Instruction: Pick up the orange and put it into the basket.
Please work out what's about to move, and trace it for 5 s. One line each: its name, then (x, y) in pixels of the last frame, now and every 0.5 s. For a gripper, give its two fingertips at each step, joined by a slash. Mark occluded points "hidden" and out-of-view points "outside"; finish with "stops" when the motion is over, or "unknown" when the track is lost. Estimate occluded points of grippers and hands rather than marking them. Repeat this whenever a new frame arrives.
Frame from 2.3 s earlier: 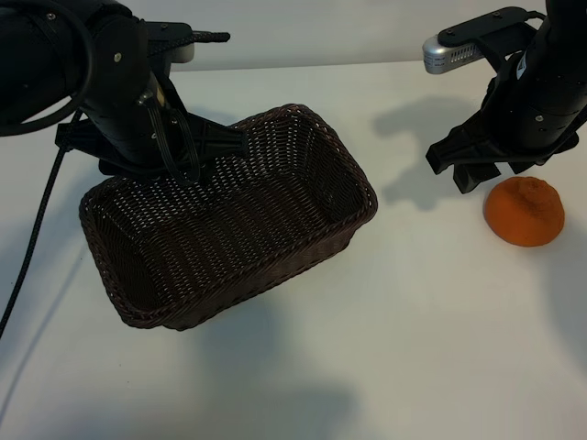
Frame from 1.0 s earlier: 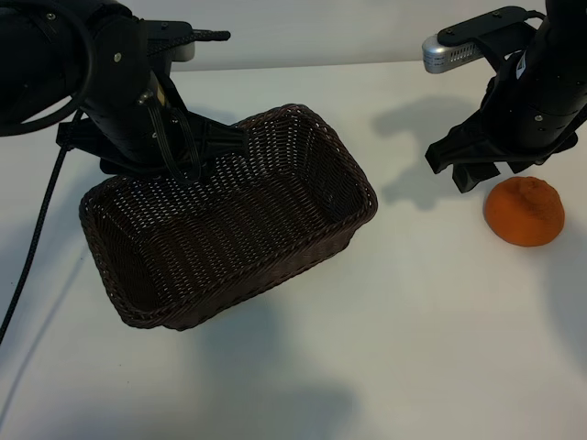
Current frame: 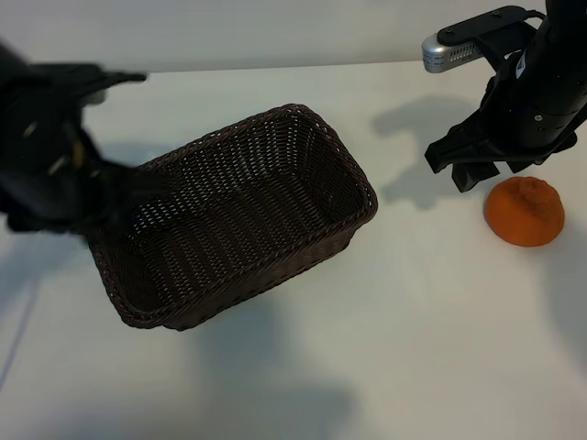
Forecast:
dark brown wicker basket: (229, 217) (229, 217) (229, 217) (234, 219) (242, 223) (249, 226) (246, 230) (237, 232) (235, 226) (236, 202) (240, 159)
robot's left gripper: (71, 221)/(127, 219) (15, 254)/(71, 236) (64, 266)/(110, 245) (104, 271)/(147, 253) (122, 280)/(160, 265) (128, 275)/(159, 262) (132, 266)/(162, 253) (112, 234)/(136, 223) (119, 226)/(141, 214) (123, 202)/(142, 189) (134, 161)/(152, 149)

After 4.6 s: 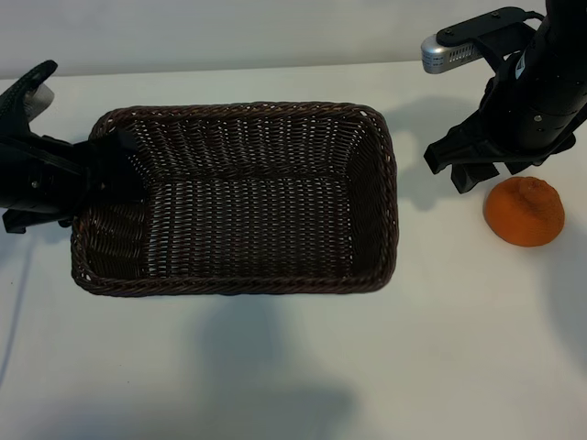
dark brown wicker basket: (236, 199) (242, 155) (281, 148) (306, 144) (319, 149) (331, 156) (333, 159) (335, 169) stops
robot's left gripper: (123, 202)/(141, 189) (135, 156)/(153, 144) (187, 145)/(205, 133) (207, 140)/(224, 129) (220, 153)/(237, 141) (232, 161)/(249, 149) (234, 165)/(251, 153) (229, 164)/(260, 141) (203, 148)/(242, 128) (150, 117)/(196, 110) (34, 89)/(85, 82)

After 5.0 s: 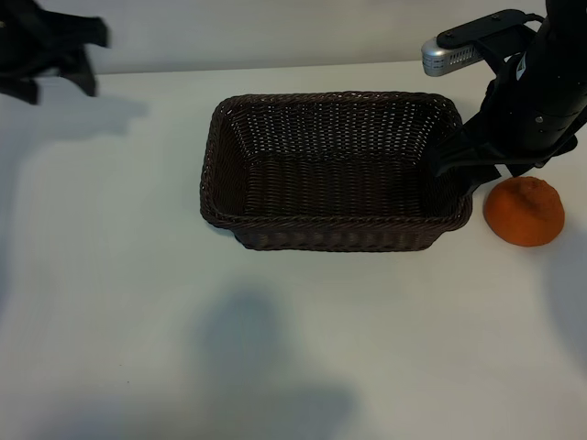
robot's left gripper: (45, 91)/(96, 85) outside outside outside outside outside outside outside outside outside outside
robot's right gripper: (464, 187)/(507, 171) (464, 187)/(507, 171) (465, 189)/(508, 173) (466, 190)/(509, 174) (466, 190)/(509, 173) (465, 190)/(508, 173) (465, 190)/(508, 173) (461, 183)/(505, 167) (495, 153)/(540, 144) (532, 168)/(575, 163) (516, 195)/(557, 190)

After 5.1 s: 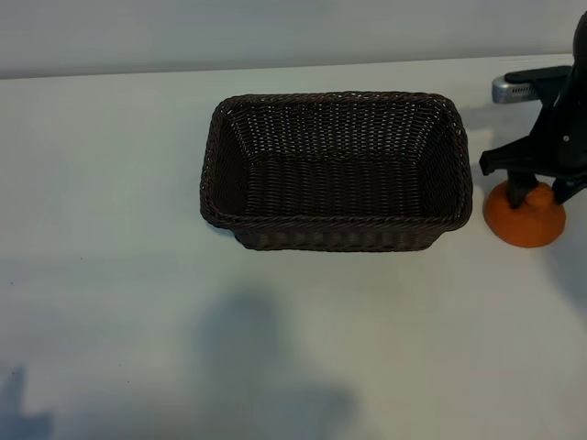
orange: (525, 214) (530, 201) (514, 179) (481, 149) (429, 144) (398, 136) (371, 170) (365, 188) (362, 195) stops
robot's right gripper: (516, 201)/(555, 198) (533, 206)/(540, 205) (559, 146)/(565, 146) (528, 116)/(534, 115) (437, 126)/(442, 124) (402, 121)/(408, 119) (372, 155)/(376, 153) (363, 183)/(368, 181) (322, 142)/(363, 129) (374, 110)/(414, 96) (520, 69)/(564, 64)

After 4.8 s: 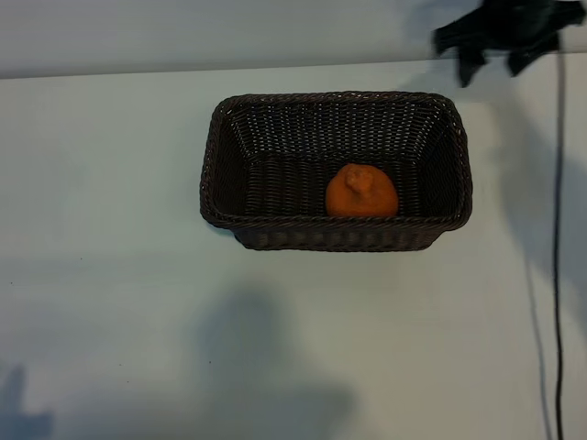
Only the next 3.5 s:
robot's right gripper: (461, 81)/(503, 72) (585, 51)/outside outside outside outside outside outside outside

